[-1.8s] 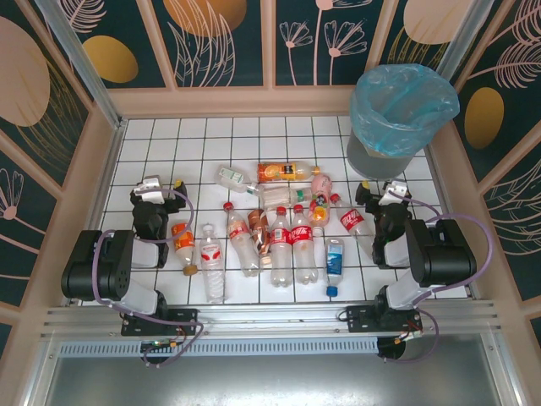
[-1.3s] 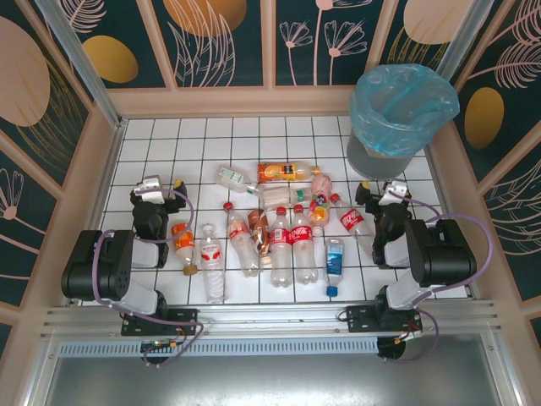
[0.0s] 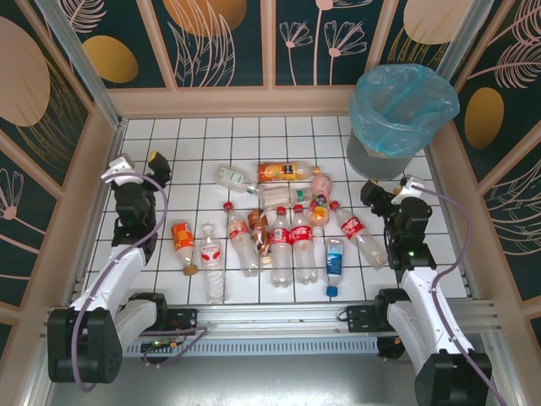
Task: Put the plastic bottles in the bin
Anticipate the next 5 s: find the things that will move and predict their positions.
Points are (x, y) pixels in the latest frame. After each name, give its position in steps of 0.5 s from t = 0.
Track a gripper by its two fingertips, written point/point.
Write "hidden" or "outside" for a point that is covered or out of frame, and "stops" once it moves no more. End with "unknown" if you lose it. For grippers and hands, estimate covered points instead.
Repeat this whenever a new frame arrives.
clear cola bottle with red label: (360, 237) (360, 237) (360, 237) (360, 237) (360, 237) (360, 237) (362, 236) (361, 235) (360, 235) (361, 210) (366, 148)
robot's left gripper: (128, 166)/(153, 151) (194, 137)/(218, 136) (266, 168)/(281, 193) (273, 190)/(283, 217) (269, 190)/(278, 219) (269, 190)/(278, 220) (269, 190)/(278, 220) (269, 191)/(278, 220) (270, 192)/(279, 222) (269, 189)/(278, 218) (272, 157)/(288, 178)
robot's right gripper: (371, 181)/(396, 188) (347, 193)/(365, 196) (328, 211)/(343, 211) (326, 204)/(343, 201) (333, 204)/(349, 200) (332, 206)/(348, 202) (336, 208)/(351, 204) (336, 209)/(350, 206) (338, 205)/(346, 203) (342, 189)/(351, 187) (343, 127)/(353, 125)

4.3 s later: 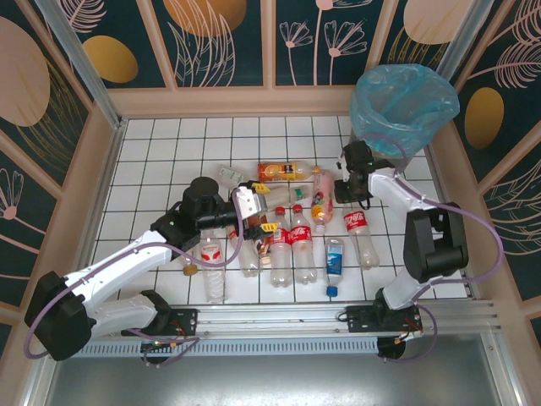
clear cola bottle with red label: (359, 234) (364, 173) (369, 112) (381, 87) (385, 89) (380, 101) (376, 117) hidden hidden hidden (373, 129)
robot's left gripper: (270, 192)/(279, 222) (267, 173)/(282, 197) (279, 134)/(296, 154) (278, 150)/(295, 167) (272, 149)/(290, 166) (271, 149)/(290, 166) (271, 149)/(289, 166) (271, 149)/(289, 166) (270, 149)/(289, 166) (264, 146)/(286, 160) (220, 181)/(244, 183)
robot's right gripper: (342, 196)/(350, 194) (344, 159)/(354, 157) (377, 48)/(391, 47) (384, 21)/(396, 22) (385, 34)/(396, 35) (380, 50)/(390, 50) (376, 67)/(387, 68) (373, 66)/(393, 68) (364, 64)/(387, 66) (317, 136)/(334, 134) (259, 189)/(272, 186)

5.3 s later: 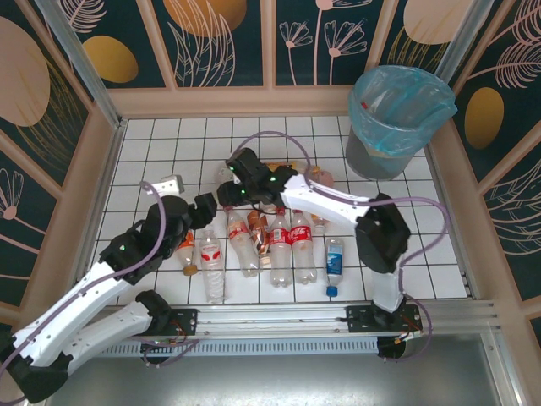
clear water bottle with white cap: (212, 265) (212, 265) (212, 265) (212, 265) (212, 265) (214, 259) (262, 193) (323, 111) hidden hidden hidden
robot's left gripper: (184, 201)/(208, 194) (171, 215)/(195, 205) (170, 228)/(192, 218) (170, 227)/(192, 217) (170, 226)/(193, 216) (168, 214)/(191, 205) (143, 162)/(171, 155) (233, 127)/(259, 132) (268, 138)/(290, 149) (264, 146)/(286, 158) (262, 147)/(285, 159)
robot's right gripper: (223, 195)/(235, 192) (201, 216)/(214, 212) (198, 221)/(213, 217) (198, 226)/(212, 222) (199, 230)/(211, 226) (202, 224)/(208, 222) (195, 165)/(202, 162) (331, 51)/(343, 51) (393, 33)/(403, 34) (380, 68)/(389, 68) (382, 92)/(395, 92)

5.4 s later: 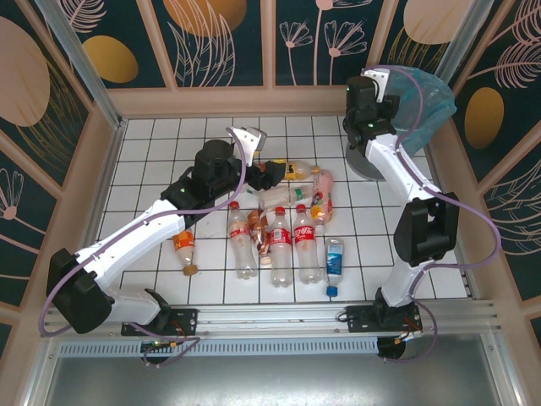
clear bottle with faded red label: (241, 242) (241, 242) (241, 242) (241, 242) (241, 242) (241, 242) (241, 242) (241, 242) (240, 242) (237, 235) (232, 219)
robot's left gripper: (262, 147)/(285, 159) (263, 148)/(285, 160) (261, 148)/(284, 159) (258, 146)/(282, 156) (256, 147)/(280, 158) (228, 167)/(254, 170) (189, 209)/(214, 205) stops
robot's right gripper: (379, 95)/(395, 97) (379, 98)/(391, 99) (376, 102)/(387, 105) (362, 84)/(380, 88) (318, 151)/(334, 152) (251, 181)/(264, 180) (221, 193)/(233, 190) (226, 200)/(239, 197) (225, 204)/(237, 201) (225, 205)/(236, 202) (224, 206)/(231, 204)

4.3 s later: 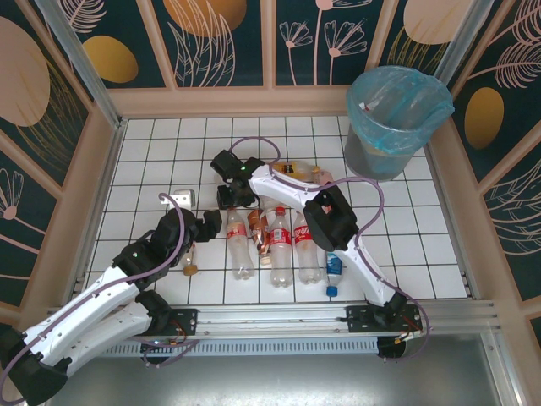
clear bottle with faded red label: (238, 242) (234, 226) (230, 209) (252, 152) (370, 87) (384, 93) (382, 89) (379, 78) (292, 118) (276, 168) (273, 168)
robot's left gripper: (188, 212)/(214, 209) (188, 212)/(214, 209) (183, 194)/(210, 192) (198, 146)/(228, 150) (251, 129)/(276, 138) (255, 137)/(280, 148) (255, 139)/(279, 150) (254, 139)/(280, 150) (258, 146)/(283, 168) (268, 155)/(287, 182) (278, 167)/(281, 172)
robot's right gripper: (225, 204)/(236, 201) (225, 207)/(233, 205) (222, 196)/(228, 194) (251, 92)/(261, 90) (375, 22)/(387, 23) (397, 34)/(407, 36) (393, 38)/(403, 39) (392, 8)/(402, 10) (284, 46)/(295, 43) (272, 104)/(281, 101) (266, 118)/(274, 112)

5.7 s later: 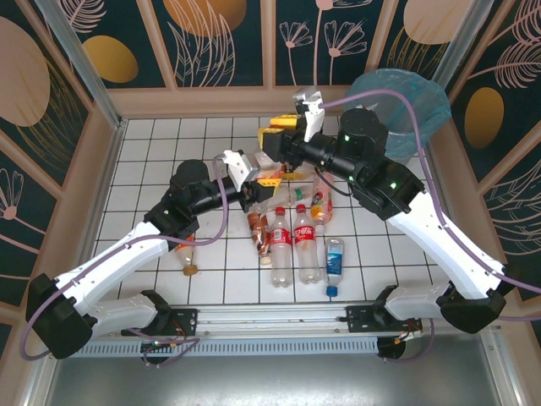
clear bottle with faded red label: (271, 167) (271, 168) (286, 144) (344, 103) (399, 101) hidden hidden hidden hidden hidden (401, 129)
robot's left gripper: (274, 167)/(280, 177) (273, 168)/(279, 178) (267, 157)/(285, 185) (258, 148)/(280, 178) (258, 148)/(280, 178) (259, 149)/(282, 178) (261, 150)/(283, 179) (262, 151)/(284, 179) (263, 152)/(285, 179) (253, 139)/(280, 157) (223, 170)/(252, 176)
robot's right gripper: (259, 130)/(270, 120) (257, 137)/(272, 126) (264, 133)/(272, 126) (373, 40)/(387, 41) (407, 61)/(419, 63) (398, 99)/(409, 100) (401, 112)/(411, 114) (390, 105)/(410, 110) (397, 91)/(410, 94) (362, 91)/(379, 93) (308, 139)/(324, 139)

